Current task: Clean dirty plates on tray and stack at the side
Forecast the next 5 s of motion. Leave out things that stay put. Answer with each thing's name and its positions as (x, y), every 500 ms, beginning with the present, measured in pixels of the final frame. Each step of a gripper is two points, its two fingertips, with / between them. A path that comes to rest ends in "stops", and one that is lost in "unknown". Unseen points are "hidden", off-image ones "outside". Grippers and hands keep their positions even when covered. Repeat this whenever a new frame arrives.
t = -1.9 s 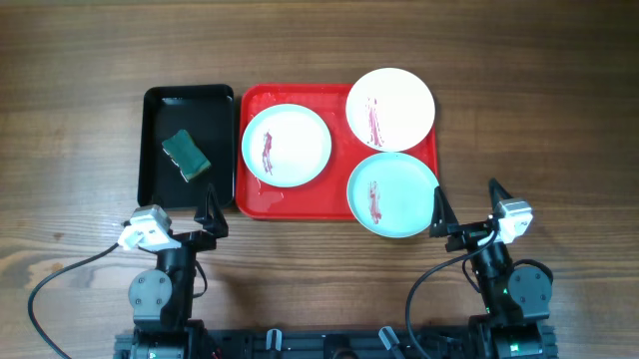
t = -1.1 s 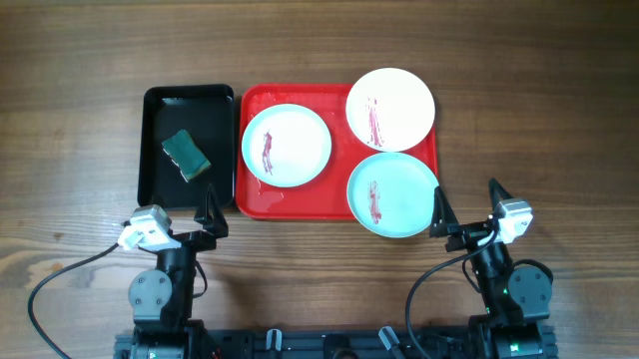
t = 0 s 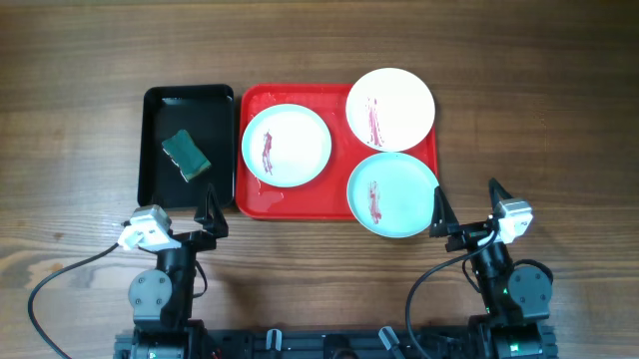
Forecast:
robot's left gripper: (159, 194)/(206, 185) (159, 194)/(206, 185) (159, 194)/(206, 185) (165, 185)/(214, 180) (149, 157)/(203, 143) (152, 135)/(207, 116) (157, 136)/(211, 117) (157, 133)/(211, 114) (159, 132)/(211, 113) (159, 144)/(212, 123) (159, 145)/(210, 122)
robot's right gripper: (438, 188)/(488, 180) (438, 188)/(488, 180) (438, 187)/(489, 179) (436, 187)/(490, 170) (437, 154)/(494, 133) (410, 105)/(458, 97) (339, 115)/(375, 112) (322, 119)/(359, 117) (307, 119)/(342, 119) (304, 118)/(338, 119) (302, 132)/(335, 132)

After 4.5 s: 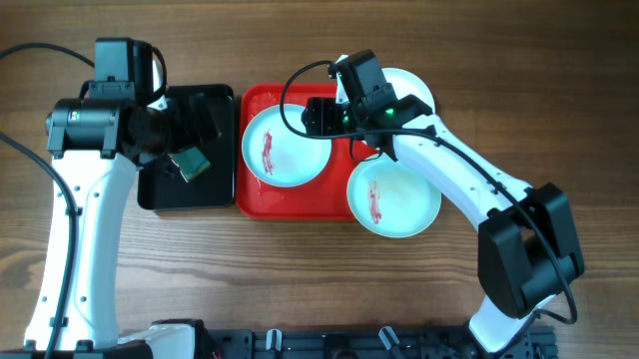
light blue plate: (287, 146) (287, 146) (287, 146) (288, 146) (289, 146) (294, 146) (295, 146) (298, 145) stops
robot's left gripper: (159, 144)/(212, 123) (159, 145)/(210, 122) (163, 150)/(212, 127) (162, 145)/(210, 121) (144, 145)/(191, 118) (144, 145)/(192, 118) (148, 145)/(194, 119) (148, 140)/(195, 114) stops
robot's right gripper: (304, 118)/(338, 119) (302, 132)/(335, 132) (303, 136)/(336, 136) (303, 136)/(335, 136) (305, 135)/(330, 134) (310, 140)/(335, 139) (313, 139)/(334, 138) (310, 141)/(334, 136) (310, 132)/(334, 126) (331, 131)/(358, 128) (334, 141)/(356, 140)

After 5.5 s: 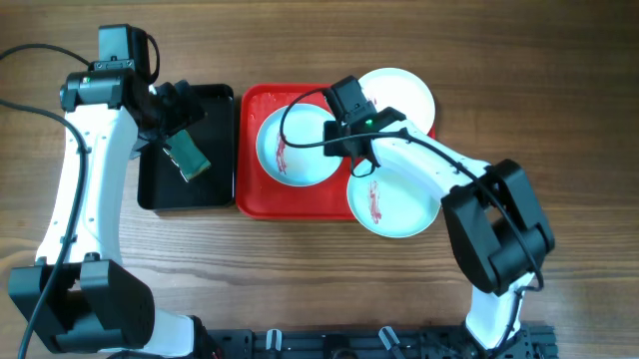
light blue plate: (300, 145) (295, 145) (290, 145) stops
green sponge: (186, 155) (186, 155) (186, 155) (186, 155) (186, 155) (186, 155) (187, 156) (190, 157) (195, 154) (209, 137) (256, 126)
robot's left gripper: (148, 139)/(194, 113) (148, 139)/(194, 113) (148, 139)/(194, 113) (150, 141)/(195, 115) (170, 158)/(206, 134) (181, 168)/(208, 146) (176, 168)/(205, 148) (182, 155)/(195, 147) (192, 153)/(192, 153) (201, 118)/(202, 118) (257, 124)/(257, 124)
robot's right gripper: (331, 140)/(351, 140) (335, 141)/(342, 141) (331, 142)/(335, 142) (332, 141)/(332, 141) (331, 142)/(331, 142) (331, 142)/(331, 142) (331, 142)/(331, 142) (331, 142)/(331, 142) (329, 143)/(329, 144) stops

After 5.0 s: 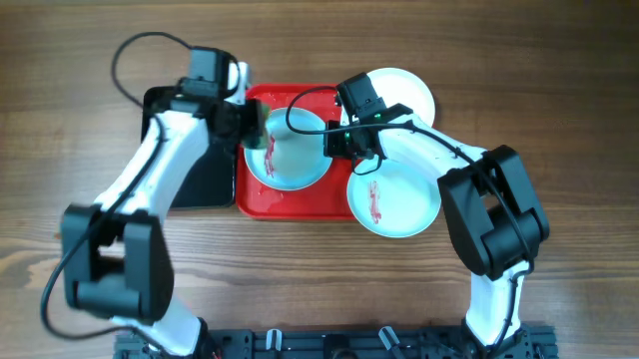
light blue plate: (289, 149) (289, 149) (289, 149) (287, 154) (291, 158) (294, 147) (296, 138) (294, 152) (293, 164) (294, 165) (292, 145)
green sponge: (256, 126) (268, 153) (278, 148) (270, 148) (275, 171) (284, 159) (290, 144) (281, 160) (278, 176) (294, 185) (282, 166)
robot's left gripper: (257, 124)/(257, 124) (266, 147)/(266, 147) (276, 147)/(276, 147) (264, 138)/(264, 138) (274, 171)/(274, 171) (301, 162)/(301, 162) (278, 125)/(278, 125) (268, 150)/(268, 150) (280, 170)/(280, 170) (297, 187)/(297, 187) (282, 162)/(282, 162)

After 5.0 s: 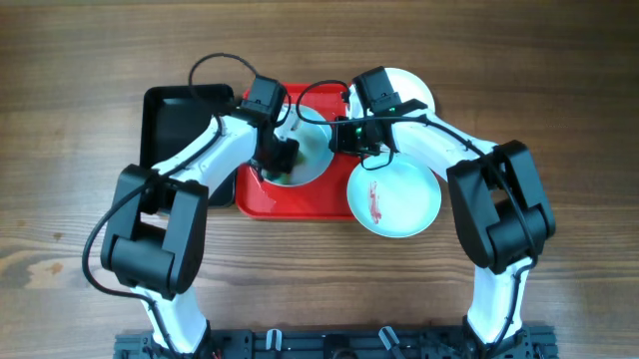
light blue plate: (292, 145) (293, 133) (290, 139) (287, 145) (286, 150) (288, 155) (288, 158) (286, 148) stops
green sponge: (282, 166) (277, 122) (287, 136) (297, 151) (300, 161) (299, 167) (298, 174) (282, 157) (272, 138) (292, 135) (281, 130)
robot's left gripper: (282, 162)/(282, 162) (267, 114)/(267, 114) (294, 123)/(294, 123) (310, 155)/(310, 155) (262, 132)/(262, 132) (283, 131)/(283, 131) (300, 172)/(300, 172) (274, 154)/(274, 154) (250, 126)/(250, 126) (294, 127)/(294, 127) (307, 167)/(307, 167)

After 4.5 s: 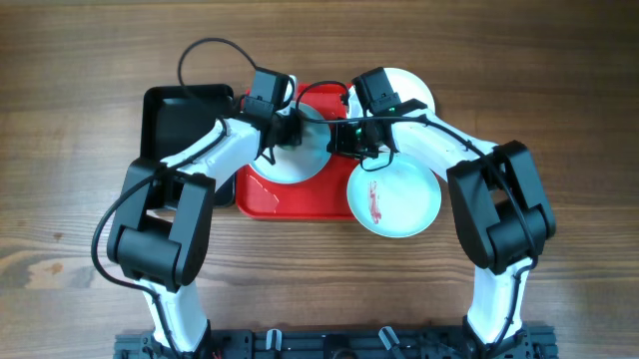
light blue plate: (289, 143) (288, 147) (287, 151) (286, 155) (287, 156) (302, 159) (316, 140) (311, 107) (310, 78) (320, 79) (314, 101)
green sponge: (292, 135) (281, 130) (271, 125) (261, 120) (242, 120) (207, 124) (182, 127) (173, 129) stops
robot's left gripper: (294, 127)/(294, 127) (307, 167)/(307, 167) (262, 148)/(262, 148) (257, 104)/(257, 104) (236, 107)/(236, 107) (211, 112)/(212, 112) (165, 116)/(165, 116) stops
robot's right gripper: (331, 149)/(331, 149) (330, 151)/(331, 151) (328, 152)/(328, 153) (329, 155)/(330, 155) (325, 153)/(333, 154) (342, 162)/(343, 162) (362, 129)/(363, 129) (338, 107)/(339, 107) (333, 77)/(333, 77) (337, 75)/(337, 75) (331, 87)/(332, 87)

